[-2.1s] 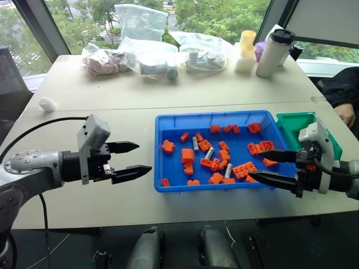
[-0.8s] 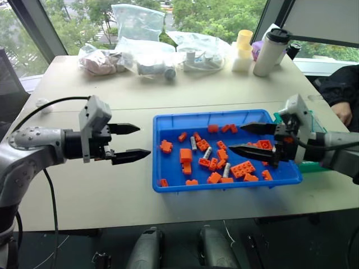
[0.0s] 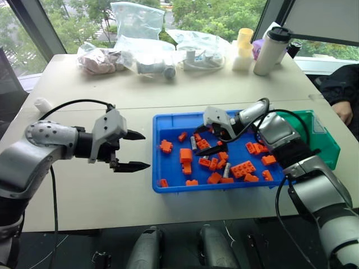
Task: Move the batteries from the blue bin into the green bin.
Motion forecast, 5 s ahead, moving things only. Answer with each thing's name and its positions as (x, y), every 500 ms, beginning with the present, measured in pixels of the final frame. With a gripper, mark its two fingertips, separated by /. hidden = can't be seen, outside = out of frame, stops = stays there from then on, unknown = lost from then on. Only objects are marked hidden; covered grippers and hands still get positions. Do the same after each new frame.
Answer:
silver battery: (194, 143) (193, 144) (196, 135) (231, 103) (313, 119) (309, 127) (299, 138) hidden (301, 140) stops
small orange brick: (205, 163) (205, 163) (205, 163) (205, 163) (205, 163) (205, 163) (205, 163) (205, 162) (205, 161) (204, 162) (195, 151)
left gripper: (146, 138)/(150, 165) (147, 138)/(153, 164) (150, 135)/(157, 163) (168, 124)/(176, 152) (185, 121)/(193, 147) (183, 123)/(190, 150) (175, 127)/(181, 154) (165, 132)/(171, 160) stops
right gripper: (194, 132)/(195, 154) (192, 134)/(194, 153) (196, 127)/(195, 143) (234, 96)/(225, 110) (321, 115)/(301, 121) (315, 111)/(293, 120) (266, 120)/(249, 137) (208, 149)/(203, 166) (200, 156)/(199, 167) (200, 156)/(200, 167) (192, 146)/(191, 154)

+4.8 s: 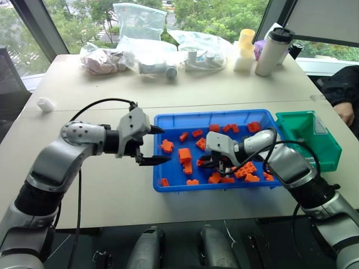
silver battery: hidden (211, 147) (210, 147) (210, 146) (230, 140) (279, 123) (312, 122) hidden (295, 136) hidden hidden
small orange brick: (203, 163) (183, 133) (182, 138) (181, 143) stops
left gripper: (165, 132)/(172, 159) (167, 131)/(173, 159) (167, 132)/(174, 159) (168, 133)/(174, 160) (173, 131)/(179, 158) (185, 126)/(190, 154) (190, 124)/(194, 152) (183, 128)/(187, 156) (181, 130)/(185, 159) stops
right gripper: (199, 158)/(199, 166) (182, 129)/(179, 135) (195, 133)/(189, 144) (208, 137)/(200, 153) (234, 133)/(223, 148) (285, 118)/(271, 128) (315, 113)/(301, 126) (279, 117)/(264, 137) (242, 146)/(238, 170) (228, 156)/(226, 179) (227, 158)/(224, 175)

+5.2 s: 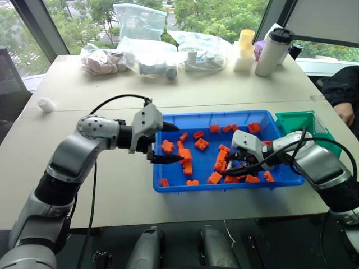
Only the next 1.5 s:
silver battery: (229, 165) (263, 142) (305, 129) (307, 144)
left gripper: (180, 129)/(185, 158) (188, 126)/(193, 154) (201, 120)/(207, 147) (203, 118)/(208, 146)
right gripper: (227, 158)/(224, 173) (263, 136)/(253, 148) (312, 114)/(293, 126) (322, 115)/(300, 129)

